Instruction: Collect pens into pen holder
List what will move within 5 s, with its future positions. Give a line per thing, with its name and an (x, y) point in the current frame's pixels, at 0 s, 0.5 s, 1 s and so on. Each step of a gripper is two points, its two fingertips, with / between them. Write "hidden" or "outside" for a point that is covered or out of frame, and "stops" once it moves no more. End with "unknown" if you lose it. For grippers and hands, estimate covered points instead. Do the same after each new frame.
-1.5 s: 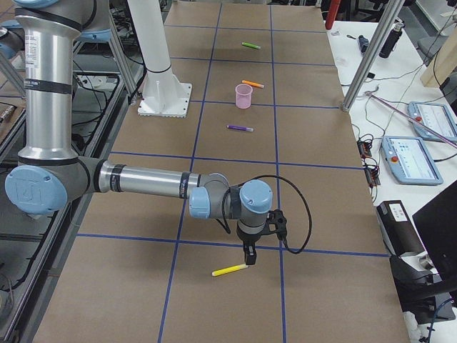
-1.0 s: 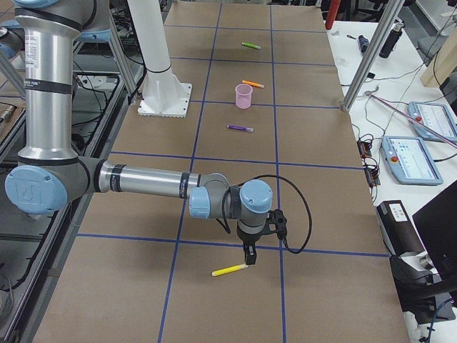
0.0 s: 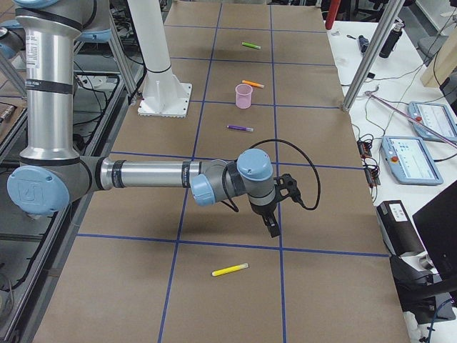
yellow pen: (230, 270) (230, 270) (230, 270) (230, 270) (230, 270) (232, 267) (238, 260) (244, 252) (250, 230) (255, 181) (261, 131)
robot's right gripper: (263, 210)/(273, 233) (257, 225)/(267, 248) (250, 243)/(256, 267) (241, 249)/(247, 271) (235, 261)/(238, 275) (234, 262)/(237, 275) (235, 263)/(237, 272) (240, 261)/(241, 265) (261, 229)/(262, 233) (280, 175)/(280, 179) (276, 120)/(277, 124)

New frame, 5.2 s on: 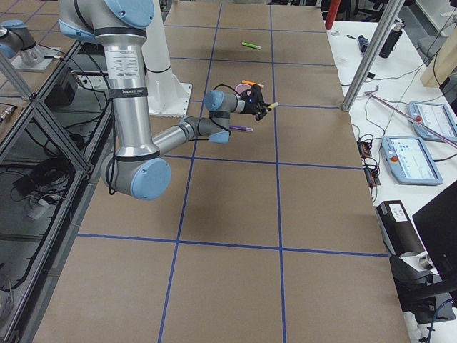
yellow pen: (264, 111) (258, 95) (251, 82) (244, 93) (244, 94) (244, 94) hidden hidden hidden hidden hidden
robot's left gripper: outside outside/(268, 1) outside/(268, 2) outside/(268, 2) outside/(268, 2) (274, 7)/(267, 13) (268, 27)/(262, 32) (262, 39)/(257, 45) (260, 44)/(256, 48) (259, 46)/(256, 50) (257, 48)/(256, 49)
robot's right gripper: (270, 106)/(270, 109) (258, 77)/(259, 79) (254, 78)/(255, 81) (250, 73)/(252, 81) (258, 69)/(261, 81) (276, 88)/(279, 101) (284, 101)/(287, 115) (288, 116)/(292, 132) stops

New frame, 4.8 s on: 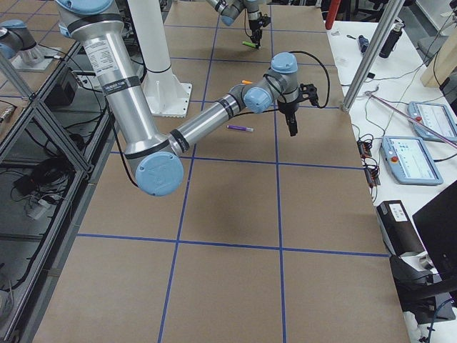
green pen: (251, 45) (257, 44) (262, 44) (260, 49) (254, 59) hidden hidden hidden hidden hidden hidden
robot's left gripper: (258, 48)/(256, 49) (258, 47)/(257, 48) (267, 46)/(265, 47) (272, 44)/(270, 45) (257, 57)/(255, 57) (254, 70)/(251, 70) (254, 75)/(251, 75) (257, 73)/(244, 74) (261, 75)/(248, 77) (262, 65)/(250, 70) (258, 46)/(248, 54)

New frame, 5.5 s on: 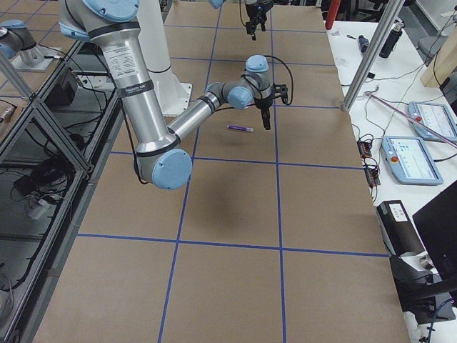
purple pen: (240, 128) (240, 128) (240, 128) (240, 128) (242, 127) (243, 127) (247, 113) (251, 96) (252, 85) (249, 86) (247, 90)
robot's right gripper: (266, 115)/(268, 129) (252, 116)/(250, 128) (248, 121)/(245, 131) (245, 126)/(243, 131) (244, 127)/(242, 132) (246, 128)/(245, 130) (261, 114)/(261, 116) (263, 89)/(262, 92) (257, 84)/(256, 87) (253, 84)/(252, 87) (254, 77)/(252, 88)

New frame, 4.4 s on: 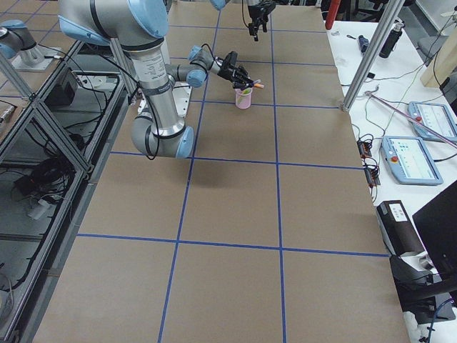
purple pen: (249, 85) (247, 89) (246, 92) stops
robot's left gripper: (264, 33)/(256, 42) (264, 33)/(256, 42) (264, 36)/(256, 44) (260, 52)/(254, 60) (260, 70)/(254, 77) (258, 80)/(254, 87) (257, 84)/(255, 87) (257, 84)/(255, 88) (257, 85)/(255, 88) (257, 85)/(256, 87) (258, 77)/(257, 78)
robot's right gripper: (253, 84)/(253, 87) (253, 80)/(252, 87) (261, 77)/(258, 90) (276, 89)/(274, 102) (286, 102)/(287, 116) (287, 108)/(289, 122) stops

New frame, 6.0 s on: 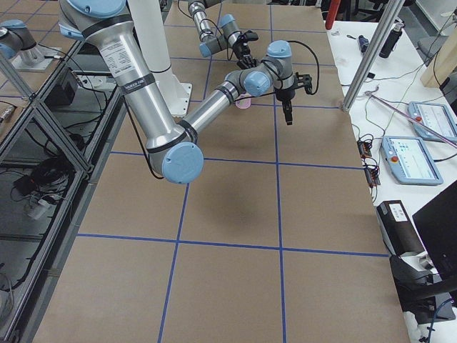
robot's left gripper: (256, 78)/(254, 78) (255, 80)/(252, 81) (256, 80)/(249, 82) (258, 75)/(247, 77) (255, 55)/(245, 61) (267, 30)/(257, 38) (277, 6)/(268, 13) outside outside outside outside
robot's right gripper: (287, 110)/(290, 124) (287, 110)/(290, 124) (287, 110)/(289, 124) (289, 111)/(292, 125) (293, 124)/(298, 140) (290, 158)/(299, 177) (271, 201)/(280, 224) (246, 224)/(248, 250) (240, 228)/(241, 255) (239, 230)/(239, 256) (238, 233)/(239, 259)

